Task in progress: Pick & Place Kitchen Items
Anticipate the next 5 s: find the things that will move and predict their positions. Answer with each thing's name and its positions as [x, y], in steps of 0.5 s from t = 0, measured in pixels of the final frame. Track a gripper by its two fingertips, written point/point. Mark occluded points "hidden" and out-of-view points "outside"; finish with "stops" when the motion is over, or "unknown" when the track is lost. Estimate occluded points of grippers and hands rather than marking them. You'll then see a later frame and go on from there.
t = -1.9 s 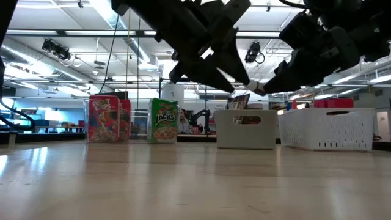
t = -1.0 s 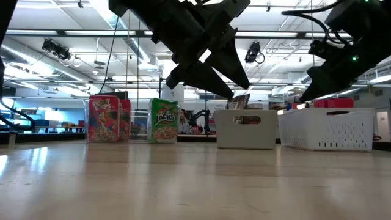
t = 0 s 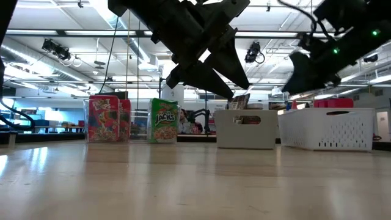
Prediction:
robot's left gripper: [232, 96]/[248, 87] [234, 94]/[248, 85] [204, 34]/[214, 19] [150, 1]/outside [126, 14]/[134, 6] outside outside outside [97, 28]/[96, 19] [101, 24]/[95, 15] [96, 36]/[89, 26]
robot's right gripper: [283, 94]/[291, 95] [259, 51]/[260, 59] [259, 52]/[261, 59] [259, 52]/[261, 59] [258, 46]/[260, 54] [273, 16]/[271, 27] [280, 9]/[279, 20] [291, 7]/[290, 19] [303, 42]/[307, 49] [304, 36]/[303, 45] [309, 34]/[303, 45]

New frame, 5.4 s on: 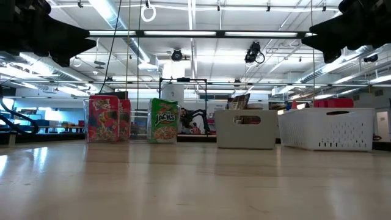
robot's left gripper: [96, 43]/[90, 34] [95, 47]/[88, 39] [95, 46]/[88, 40] stops
robot's right gripper: [308, 33]/[301, 43] [308, 32]/[301, 43] [329, 6]/[313, 23] [323, 19]/[308, 32] [324, 26]/[308, 38] [320, 29]/[306, 39] [318, 32]/[306, 41] [321, 43]/[308, 52] [321, 50]/[308, 59] stops

